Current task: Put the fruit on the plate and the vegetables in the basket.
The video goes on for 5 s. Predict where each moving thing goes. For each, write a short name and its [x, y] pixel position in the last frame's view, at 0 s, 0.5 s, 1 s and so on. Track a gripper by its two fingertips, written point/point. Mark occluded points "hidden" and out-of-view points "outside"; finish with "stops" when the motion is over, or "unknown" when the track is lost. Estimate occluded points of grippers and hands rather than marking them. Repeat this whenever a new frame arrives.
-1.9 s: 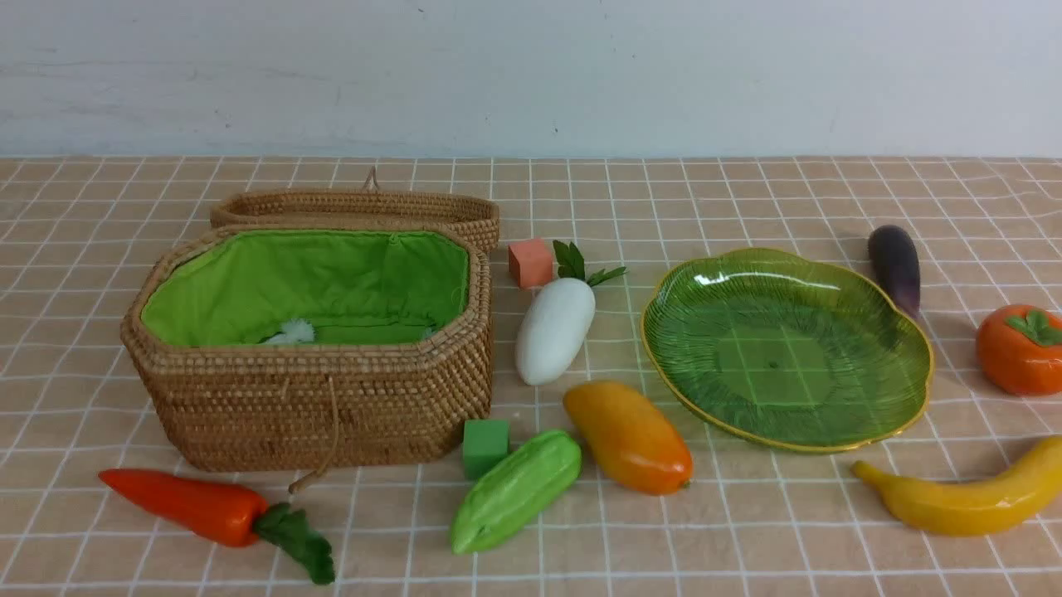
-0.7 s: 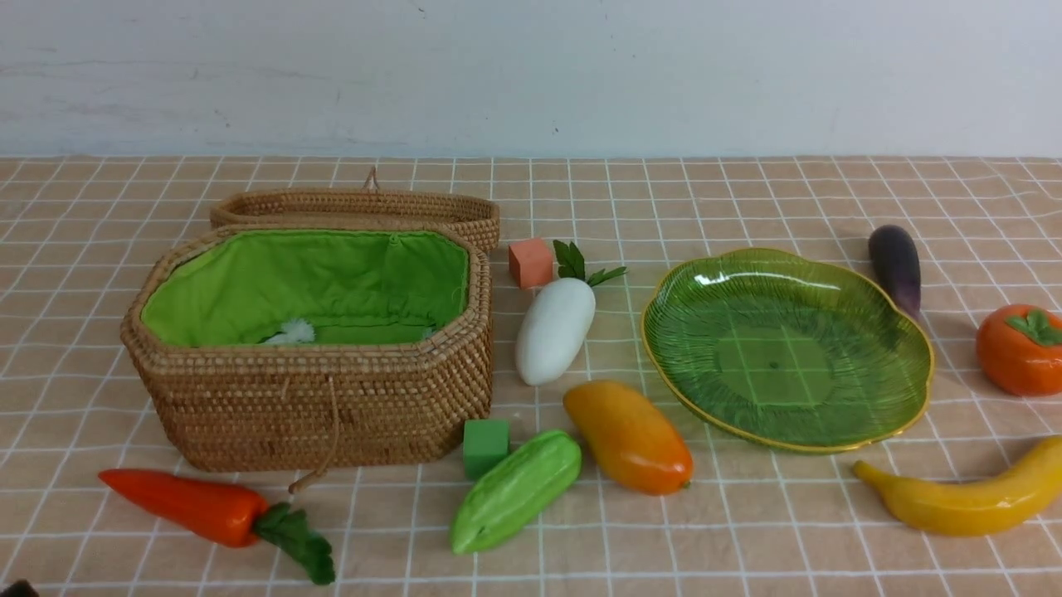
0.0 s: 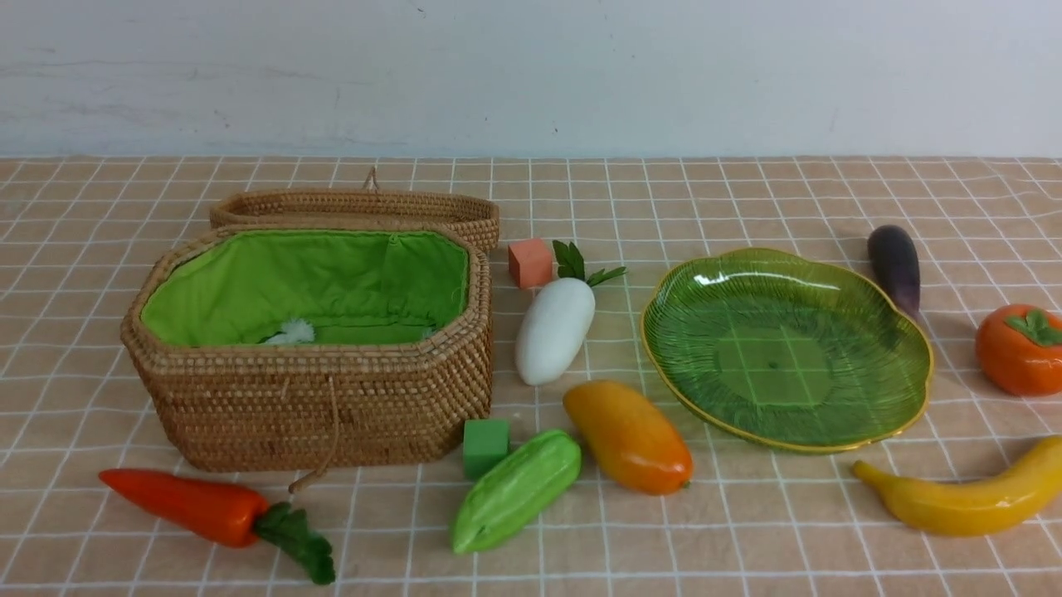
orange carrot: [216, 516] [216, 516] [216, 516] [216, 516] [214, 518] [201, 530] [164, 545] [154, 531] [247, 297] [327, 315] hidden
robot's left gripper: outside outside [201, 568]/[201, 568] [170, 585]/[170, 586] [224, 501]/[217, 584] [239, 494]/[218, 567] [227, 512]/[210, 568] [221, 515]/[233, 579] [280, 195]/[302, 253] [293, 203]/[339, 284] [481, 507]/[488, 513]

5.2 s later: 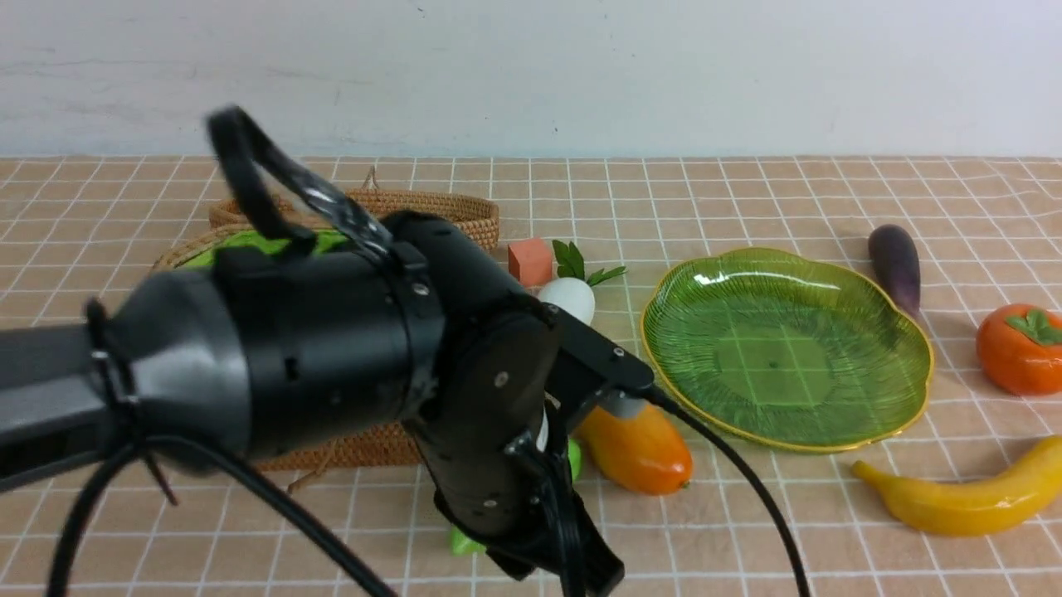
green gourd: [516, 491] [503, 496] [507, 508] [492, 328] [398, 290] [306, 304] [285, 322] stops
orange mango: [629, 436] [629, 436] [629, 436] [629, 436] [629, 436] [629, 436] [629, 436] [629, 436] [630, 437] [661, 425] [789, 351]
robot's left gripper: [510, 534]/[533, 554] [475, 480]/[531, 538] [481, 491]/[525, 535] [460, 390]/[501, 457] [273, 245]/[300, 300] [234, 268]/[303, 319] [436, 311]/[436, 311] [225, 406]/[225, 406] [162, 420]/[162, 420] [156, 413]/[156, 413] [154, 401]/[154, 401]
robot's right gripper: outside outside outside outside outside outside [1047, 502]/outside [682, 415]/[699, 407] [567, 440]/[628, 395] [569, 418]/[620, 388] [775, 258]/[841, 252]

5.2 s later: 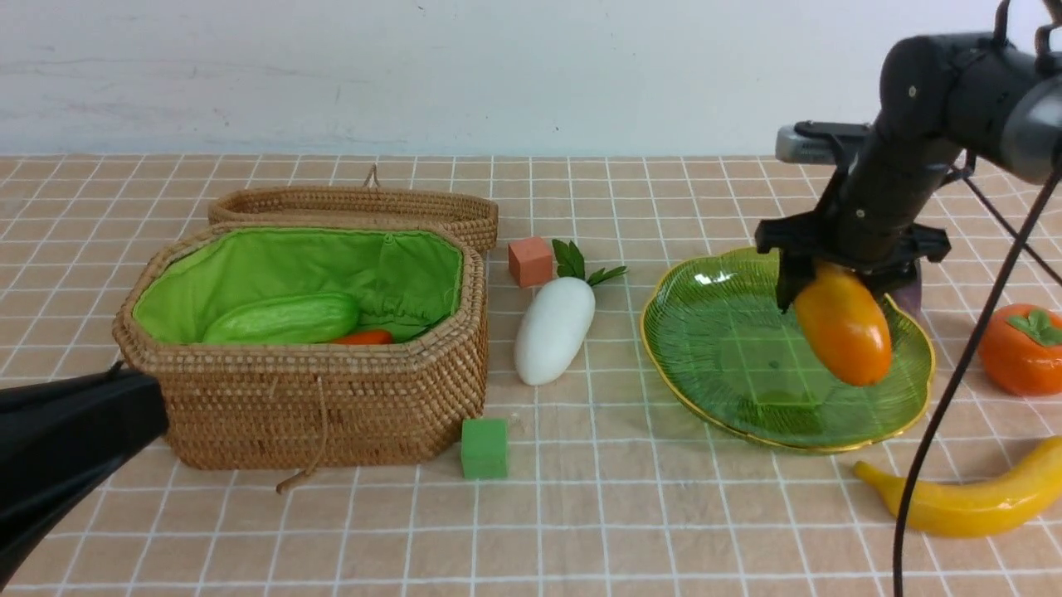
orange mango: [840, 322] [791, 335] [770, 340] [792, 330] stops
white radish: [559, 320] [559, 320] [559, 319] [558, 317] [563, 256] [571, 179] hidden hidden hidden hidden hidden
yellow banana: [972, 497] [972, 497] [972, 497] [972, 497] [972, 497] [972, 497] [972, 497] [972, 497] [977, 501] [989, 513] [983, 508]
robot's left gripper: [156, 399]/[156, 399] [165, 400]/[165, 400] [167, 401]/[168, 402] [168, 402]/[169, 403] [175, 422]/[177, 423] [152, 380]/[154, 382] [148, 371]/[150, 373] [167, 372]/[169, 374] [199, 377]/[200, 378] stops
robot's right gripper: [783, 298]/[842, 300] [721, 273]/[797, 285] [538, 300]/[602, 313] [528, 310]/[589, 323] [528, 324]/[584, 331] [529, 200]/[591, 186] [307, 259]/[344, 202] [541, 226]/[588, 191] outside [1001, 482]/outside [1026, 448]/outside

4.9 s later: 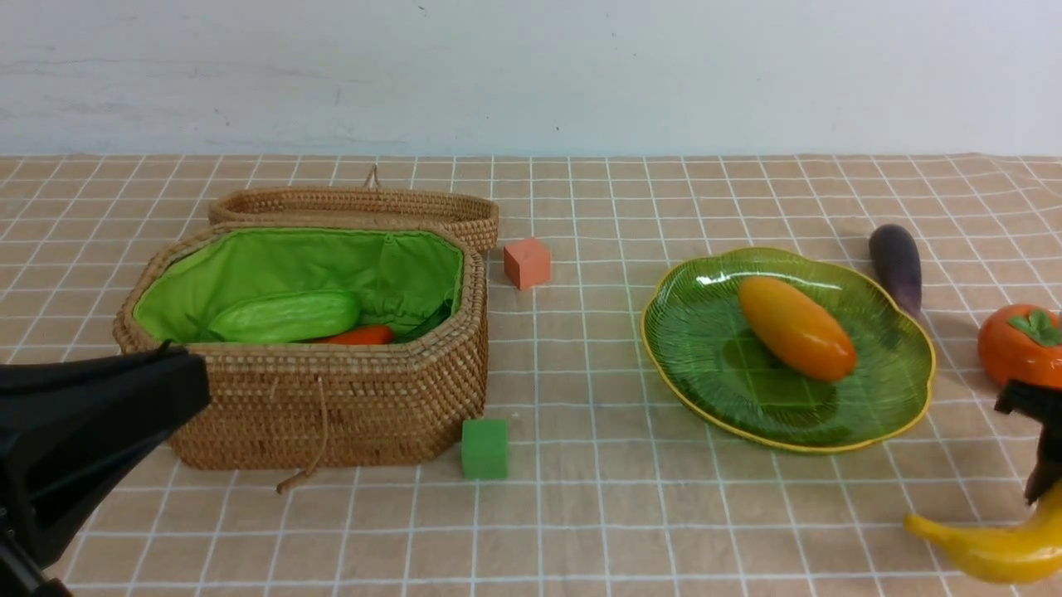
orange mango: [796, 328] [796, 328] [754, 316] [745, 316] [764, 326] [748, 320] stops
yellow banana: [1014, 541] [861, 380] [825, 390] [803, 396] [803, 396] [803, 396] [803, 396] [808, 399] stops
orange-red persimmon: [1024, 348] [1024, 348] [1024, 348] [1023, 348] [1019, 345] [1011, 339] [957, 242] [862, 286] [830, 327] stops
purple eggplant: [896, 272] [896, 272] [896, 272] [896, 272] [896, 272] [896, 272] [896, 272] [896, 272] [896, 272] [896, 272] [908, 180]
robot's left gripper: [200, 377]/[202, 379] [210, 373]/[212, 374] [212, 382]/[214, 383] [212, 382]/[214, 383] [210, 373]/[212, 375] [210, 368]/[212, 370] [209, 367]/[211, 368] [208, 366]/[210, 367] [200, 316]/[202, 318] [197, 302]/[200, 304] [204, 381]/[207, 382]
robot's right gripper: [1030, 490]/outside [877, 331]/[915, 351] [894, 280]/[973, 308] outside [1006, 319]/outside [975, 319]/[1022, 353] [929, 216]/[984, 241] [813, 278]/[880, 303] [907, 198]/[972, 208] [865, 272]/[916, 282] [925, 186]/[971, 188]

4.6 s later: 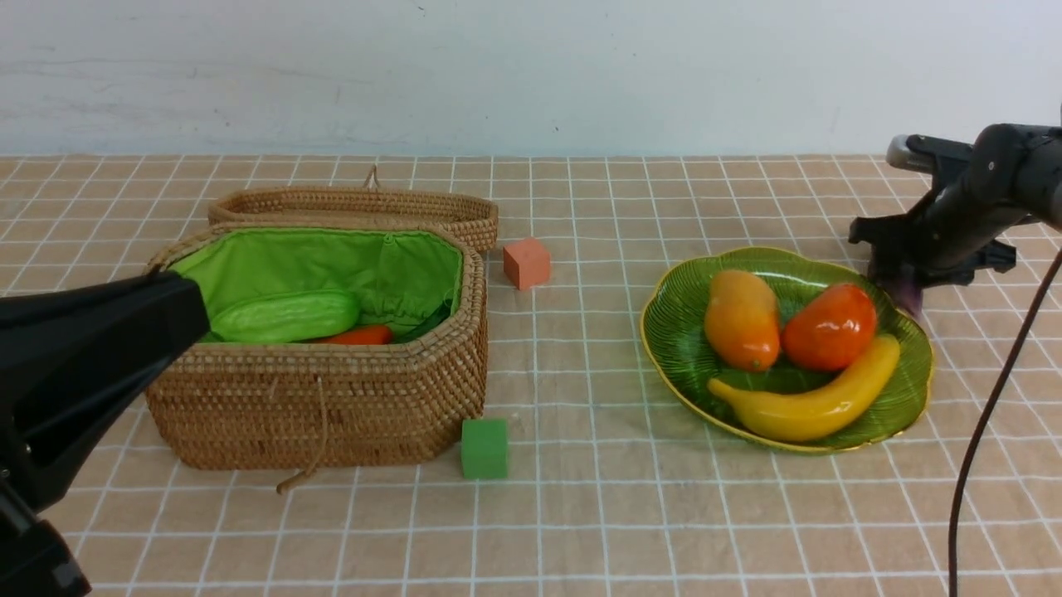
purple eggplant: [896, 272] [911, 158] [700, 216] [489, 275] [320, 322] stops
robot's left gripper: [198, 305]/[200, 307] [182, 387]/[184, 389] [29, 366]/[33, 367] [30, 319]/[33, 320] [27, 459]/[27, 459] [73, 537]/[73, 537] [68, 560]/[69, 560] [53, 595]/[55, 595] outside [24, 568]/[29, 568] outside
robot's right gripper: [872, 274]/[913, 281] [832, 126]/[872, 123] [288, 195]/[318, 155] [443, 183]/[500, 145] [886, 306]/[886, 306] [1051, 552]/[1053, 551] outside outside stops

